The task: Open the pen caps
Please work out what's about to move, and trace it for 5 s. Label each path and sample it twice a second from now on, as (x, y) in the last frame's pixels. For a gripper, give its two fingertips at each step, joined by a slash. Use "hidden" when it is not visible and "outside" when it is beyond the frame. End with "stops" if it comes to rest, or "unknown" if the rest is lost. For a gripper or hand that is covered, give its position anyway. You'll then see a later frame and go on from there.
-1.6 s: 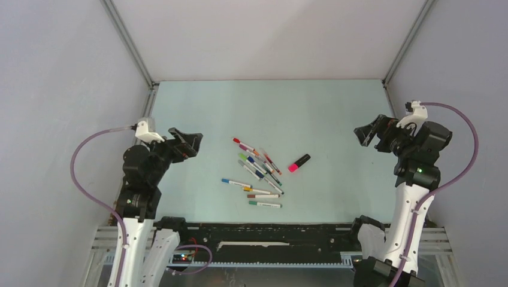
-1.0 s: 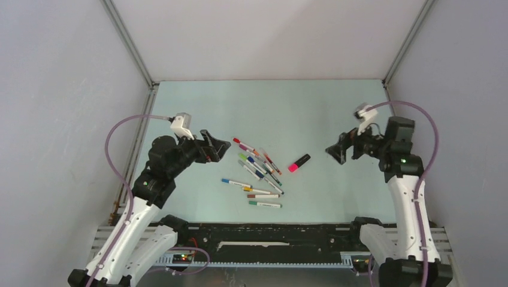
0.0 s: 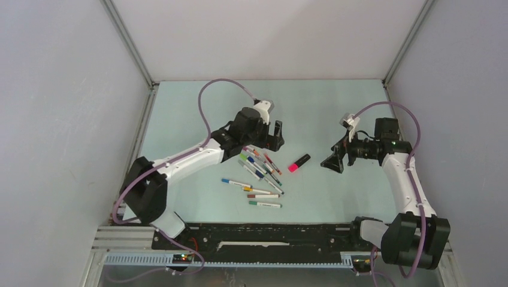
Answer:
black and pink highlighter body: (301, 162) (301, 162) (301, 162) hidden hidden hidden (304, 152) (309, 146) stops
pink highlighter cap: (292, 169) (292, 169) (292, 169) (292, 169) (292, 169) hidden hidden hidden hidden hidden (306, 161)
robot's left gripper: (264, 135)/(283, 142) (276, 130)/(291, 137) (294, 154)/(305, 162) (292, 158)/(301, 166) (292, 163)/(298, 168) (294, 164)/(297, 166) (297, 155)/(300, 157) (304, 152)/(307, 154) (306, 154)/(310, 156) (294, 147)/(302, 151) (307, 160)/(309, 165)
robot's right gripper: (321, 163)/(331, 149) (325, 162)/(337, 149) (334, 156)/(349, 146) (334, 155)/(349, 146) (334, 155)/(349, 146) (334, 155)/(349, 146) (320, 148)/(331, 148) (310, 143)/(316, 146) (309, 144)/(309, 145) stops

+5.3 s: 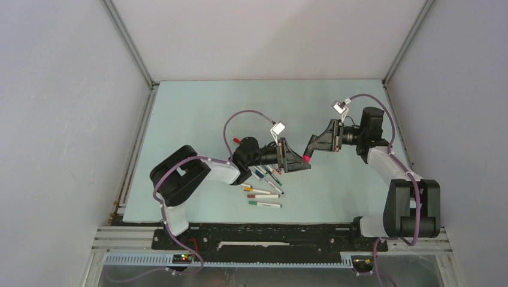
black and pink highlighter body: (310, 147) (310, 147) (308, 122) (318, 102) (317, 111) (313, 129) stops
pink highlighter cap: (306, 160) (306, 160) (305, 135) (298, 161) hidden hidden hidden (214, 136) hidden hidden (214, 136)
robot's left gripper: (309, 163)/(311, 166) (309, 164)/(310, 164) (309, 140)/(310, 140) (307, 178)/(307, 178) (264, 145)/(264, 145) (221, 141)/(221, 141) (217, 135)/(218, 135) (210, 137)/(222, 133) (204, 135)/(222, 128) (221, 147)/(234, 139) (233, 139)/(242, 133)
robot's right gripper: (307, 146)/(307, 146) (307, 146)/(307, 146) (307, 119)/(307, 118) (321, 86)/(321, 85) (317, 100)/(318, 100) (313, 126)/(314, 127) (312, 130)/(313, 131) (312, 125)/(318, 132) (313, 127)/(321, 125) (307, 153)/(313, 141) (312, 151)/(318, 139)

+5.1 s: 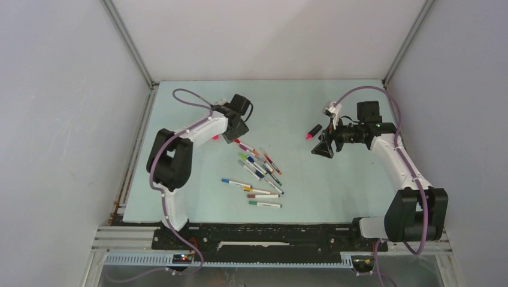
white marker body with red tip: (247, 146) (247, 146) (247, 146) (247, 142) (258, 137) (278, 140) (286, 143) (287, 147) (289, 156) (289, 157) (285, 155)
red marker cap: (237, 140) hidden hidden hidden hidden (279, 127) (284, 129) (285, 135) (285, 143) (286, 144) (281, 143)
robot's left gripper: (233, 140)/(242, 134) (234, 145)/(242, 140) (238, 142)/(241, 141) (241, 138)/(241, 138) (250, 128)/(251, 127) (278, 131)/(278, 131) (286, 133)/(286, 133) (280, 130)/(288, 130) (276, 131)/(282, 137) (290, 142)/(292, 144) (286, 138)/(286, 138)
robot's right gripper: (312, 151)/(318, 139) (312, 151)/(318, 139) (313, 152)/(319, 140) (314, 154)/(320, 142) (307, 161)/(309, 147) (286, 151)/(290, 145) (284, 145)/(287, 143) (284, 148)/(284, 148) (286, 157)/(286, 157) stops

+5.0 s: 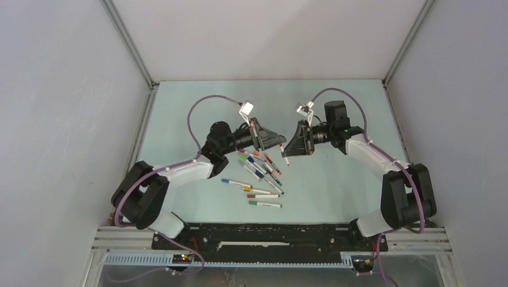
white marker body with red tip: (285, 155) (276, 146) (269, 143) (272, 157) (285, 162) (298, 151) (304, 147) (313, 144) hidden hidden hidden
red marker cap: (281, 143) (271, 135) (264, 131) (239, 103) (218, 107) (222, 138) stops
robot's left gripper: (284, 136)/(284, 136) (275, 128)/(275, 128) (265, 123)/(265, 123) (214, 73)/(214, 73) (224, 107)/(224, 107) (225, 132)/(225, 132) (222, 134)/(225, 134) (219, 126)/(225, 126) (190, 125)/(211, 120) (200, 139)/(218, 136) (210, 143)/(226, 140)
robot's right gripper: (282, 155)/(282, 155) (274, 147)/(274, 147) (267, 144)/(267, 144) (269, 173)/(269, 173) (286, 156)/(286, 156) (296, 151)/(296, 151) (301, 149)/(301, 149) (311, 142)/(311, 142) (327, 149)/(327, 149) (322, 144)/(321, 143) (323, 139)/(321, 132)

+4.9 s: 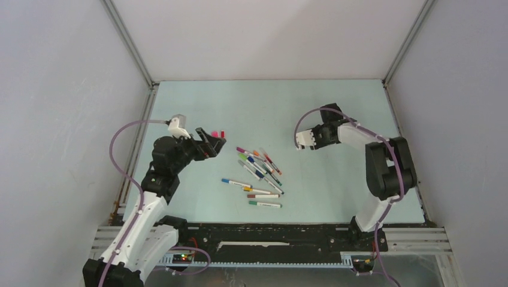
white marker body with blue tip: (239, 184) (239, 184) (239, 184) (239, 184) (239, 184) (243, 172) (246, 161) (250, 150) (274, 144) (284, 143) (284, 144)
blue marker cap: (225, 181) (225, 181) hidden hidden (226, 180) (232, 165) (239, 150) (245, 135) (271, 128) (282, 127) (281, 128)
robot's left gripper: (208, 142)/(224, 139) (234, 162)/(252, 168) (225, 177)/(244, 178) (233, 181)/(242, 172) (235, 182)/(241, 177) (236, 182)/(240, 178) (233, 170)/(233, 170) (247, 149)/(247, 149) (277, 140)/(277, 140) (285, 141)/(285, 141) (270, 133)/(282, 138)
robot's right gripper: (323, 140)/(321, 134) (311, 141)/(316, 127) (307, 154)/(310, 143) (307, 154)/(310, 143) (310, 152)/(314, 141) (311, 151)/(315, 141) (312, 151)/(315, 141) (297, 159)/(298, 150) (285, 156)/(286, 149) (281, 156)/(281, 153) (281, 156)/(281, 156)

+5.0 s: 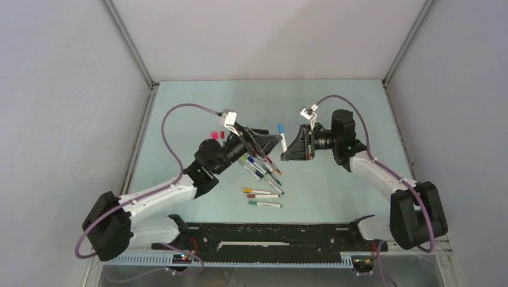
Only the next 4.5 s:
white marker body with blue tip: (284, 144) (282, 148) (282, 149) (286, 151) (286, 152) (275, 140) (270, 141) (275, 164) (290, 150) (295, 148)
blue marker cap: (281, 128) (279, 132) (279, 133) (284, 135) (284, 136) (271, 124) (256, 113) (204, 68) (228, 116) (231, 126)
robot's left gripper: (269, 131)/(281, 135) (274, 127)/(284, 129) (283, 132)/(283, 132) (289, 134)/(289, 134) (290, 134)/(290, 134) (274, 120)/(274, 120) (265, 111)/(265, 111) (207, 59)/(207, 59) (228, 122)/(228, 122) (231, 130)/(231, 130)
robot's right gripper: (280, 157)/(280, 156) (279, 161)/(279, 161) (279, 161)/(279, 161) (282, 158)/(281, 155) (283, 154)/(283, 154) (272, 143)/(272, 142) (268, 144)/(268, 144) (272, 167)/(272, 167) (290, 153)/(290, 152) (295, 150)/(296, 150)

